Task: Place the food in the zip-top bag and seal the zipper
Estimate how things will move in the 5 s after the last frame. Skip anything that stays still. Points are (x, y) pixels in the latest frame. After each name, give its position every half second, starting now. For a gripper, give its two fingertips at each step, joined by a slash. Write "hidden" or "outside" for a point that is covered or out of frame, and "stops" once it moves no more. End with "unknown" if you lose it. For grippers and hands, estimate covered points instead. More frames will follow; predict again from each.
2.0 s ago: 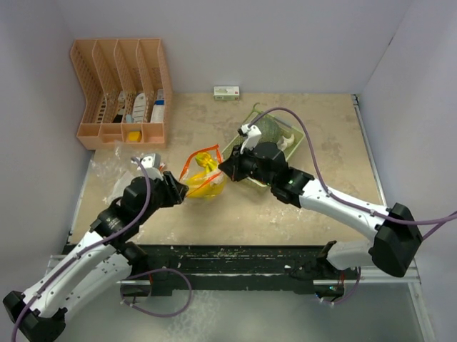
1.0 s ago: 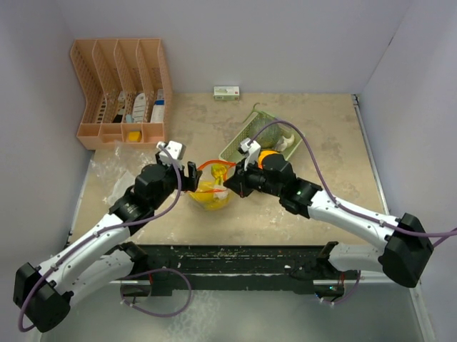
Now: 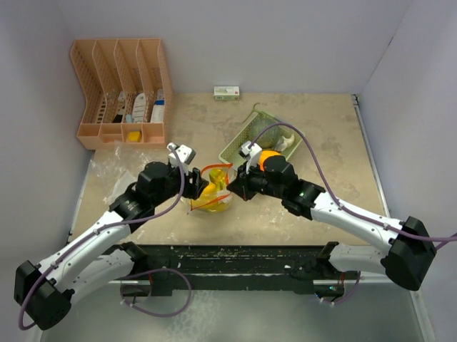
clear zip-top bag with orange zipper: (212, 189) (210, 189) (205, 193) (201, 195) (199, 193) (197, 194) (196, 195) (201, 193) stops
bunch of yellow bananas: (212, 194) (209, 195) (202, 198) (196, 200) (194, 198) (193, 198) (193, 199) (197, 198) (197, 199) stops
orange fruit: hidden hidden hidden (261, 175) (261, 175) (259, 176) (256, 172) (255, 156) (223, 177) (208, 185) (202, 185)
robot's left gripper: (195, 174)/(208, 182) (196, 180)/(196, 180) (177, 159)/(177, 159) (189, 177)/(189, 177) (194, 167)/(194, 167) (191, 167)/(191, 167) (191, 169)/(191, 169) (195, 168)/(195, 168) (199, 166)/(199, 166) (198, 165)/(198, 165) (195, 166)/(195, 166)
robot's right gripper: (227, 187)/(227, 187) (228, 183)/(229, 183) (226, 170)/(230, 168) (235, 160)/(260, 157) (246, 167)/(270, 167) (249, 170)/(269, 171) (246, 166)/(263, 167) (246, 148)/(263, 147) (211, 170)/(227, 163) (197, 180)/(212, 173) (193, 176)/(214, 166)

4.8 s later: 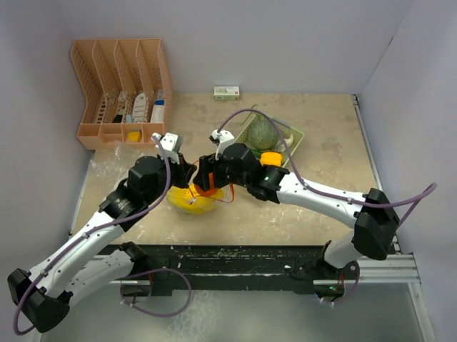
bunch of yellow bananas: (193, 199) (194, 198) (194, 198) (196, 201) (196, 202) (197, 201) (197, 201) (198, 200) (198, 200) (197, 200) (203, 198)
orange fruit: (206, 185) (198, 184) (192, 184) (194, 190) (194, 190) (194, 190) (195, 190) (196, 190) (196, 189) stops
yellow bell pepper: (271, 160) hidden hidden (270, 164) (269, 166) (270, 160) (235, 168) (213, 185) (207, 193) (203, 198) (204, 198)
robot's right gripper: (195, 179)/(211, 172) (194, 175)/(216, 165) (244, 151)/(269, 152) (257, 152)/(280, 154) (257, 159)/(280, 160) (262, 156)/(280, 158) (221, 165)/(239, 157) (198, 188)/(212, 177) (191, 188)/(210, 176) (197, 182)/(219, 170) (224, 202)/(244, 195)

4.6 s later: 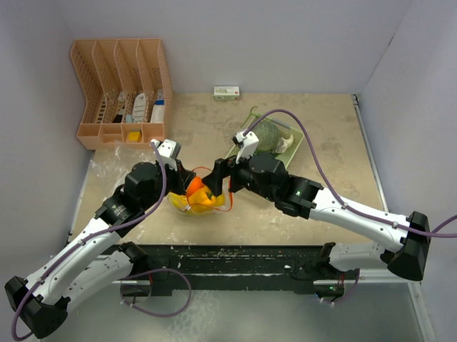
clear zip-top bag with orange zipper: (201, 192) (206, 191) (211, 190) (214, 187) (211, 180) (209, 174) (209, 173) (209, 172) (209, 172) stops
bunch of yellow bananas: (197, 199) (204, 197) (211, 195) (217, 193) (217, 189) (218, 185) (218, 184) (218, 183) (218, 182) stops
orange fruit: (196, 187) (199, 187) (202, 186) (205, 184) (203, 180) (202, 176) (202, 175) (202, 174) stops
yellow bell pepper: (202, 199) (204, 197) (207, 196) (208, 193) (205, 186) (203, 182) stops
robot's left gripper: (195, 173)/(195, 173) (194, 172)/(194, 172) (197, 173)/(197, 173) (193, 181)/(209, 196) (187, 191)/(203, 203) (180, 186)/(198, 196) (178, 181)/(193, 189) (178, 171)/(191, 179) (182, 172)/(193, 179) (186, 175)/(190, 177) (187, 176)/(188, 177)
robot's right gripper: (203, 179)/(225, 168) (224, 203)/(242, 197) (224, 196)/(225, 196) (229, 168)/(229, 168) (231, 160)/(231, 160) (226, 155)/(226, 155) stops

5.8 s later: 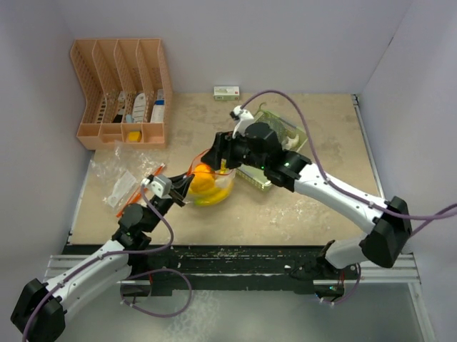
clear zip-top bag with orange zipper: (211, 178) (211, 182) (211, 181) (211, 181) (210, 181) (210, 182) (210, 182) (210, 182) (210, 182) (210, 185) (216, 199)
bunch of yellow bananas: (213, 189) (212, 191) (211, 191) (210, 192) (209, 192) (208, 192) (208, 192) (208, 192) (208, 194) (209, 199) (213, 212)
orange fruit: (204, 174) (203, 175) (202, 174) (201, 173) (201, 173) (201, 174) (201, 174) (201, 174) (202, 175) (203, 179) (207, 194)
yellow bell pepper: (202, 182) (202, 182) (200, 183) (199, 184) (196, 184) (194, 184) (194, 184) (194, 184) (195, 184) (197, 187) (205, 197)
robot's left gripper: (192, 173)/(193, 173) (192, 173)/(193, 173) (194, 172)/(194, 172) (185, 168)/(194, 174) (186, 172)/(196, 179) (188, 173)/(198, 180) (186, 169)/(196, 176) (193, 171)/(198, 175) (199, 174)/(199, 174) (198, 176)/(198, 176) (206, 182)/(206, 182)
robot's right gripper: (203, 158)/(219, 154) (186, 166)/(199, 165) (186, 163)/(190, 163) (191, 161)/(192, 161) (192, 160)/(192, 160) (191, 161)/(192, 161) (191, 161)/(192, 161) (192, 161)/(192, 161) (190, 163)/(196, 163) (209, 162)/(219, 153) (209, 178)/(212, 163)

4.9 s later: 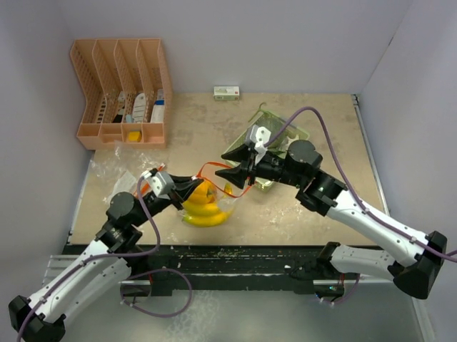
clear zip-top bag with orange zipper: (213, 196) (219, 203) stops
bunch of yellow bananas: (208, 210) (216, 215) stops
orange fruit: (204, 191) (210, 197) (211, 198) (212, 199) stops
yellow bell pepper: (200, 194) (209, 200) (210, 202) stops
robot's left gripper: (202, 177)/(202, 177) (213, 196)/(213, 196) (210, 192)/(210, 192) (211, 194)/(211, 194) stops
robot's right gripper: (215, 171)/(221, 156) (205, 190)/(205, 178) (208, 196)/(206, 187) (206, 195)/(204, 187) (205, 192)/(204, 185) (205, 182)/(204, 173) (208, 192)/(205, 182) (208, 196)/(204, 185) (207, 196)/(204, 186) (206, 192)/(203, 184) (205, 191)/(204, 186)

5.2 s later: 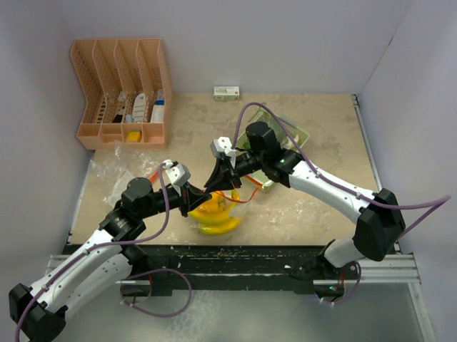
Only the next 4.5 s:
clear zip-top bag with orange zipper: (219, 206) (221, 206) (224, 207) (224, 207) (224, 207) (224, 206) (225, 204) (229, 202) stops
bunch of yellow bananas: (216, 218) (217, 218) (218, 218) (218, 218) (218, 218) (219, 217) (219, 215) (223, 213) stops
orange fruit: (216, 199) (216, 199) (217, 199) (217, 199) (217, 199) (218, 198) (219, 197) (222, 194) (224, 195) (225, 197)
yellow bell pepper: (211, 204) (212, 204) (214, 203) (214, 203) (214, 203) (214, 201) (215, 199) (218, 196) (220, 197) (221, 198)
robot's left gripper: (212, 195)/(212, 195) (205, 191)/(205, 191) (215, 193)/(216, 195) (221, 187)/(221, 188) (223, 190)/(223, 190) (216, 187)/(216, 187) (206, 178)/(216, 193) (213, 179)/(223, 198) (223, 184)/(226, 192) (230, 189)/(230, 189)
robot's right gripper: (205, 190)/(205, 188) (216, 181)/(216, 180) (218, 182)/(218, 180) stops

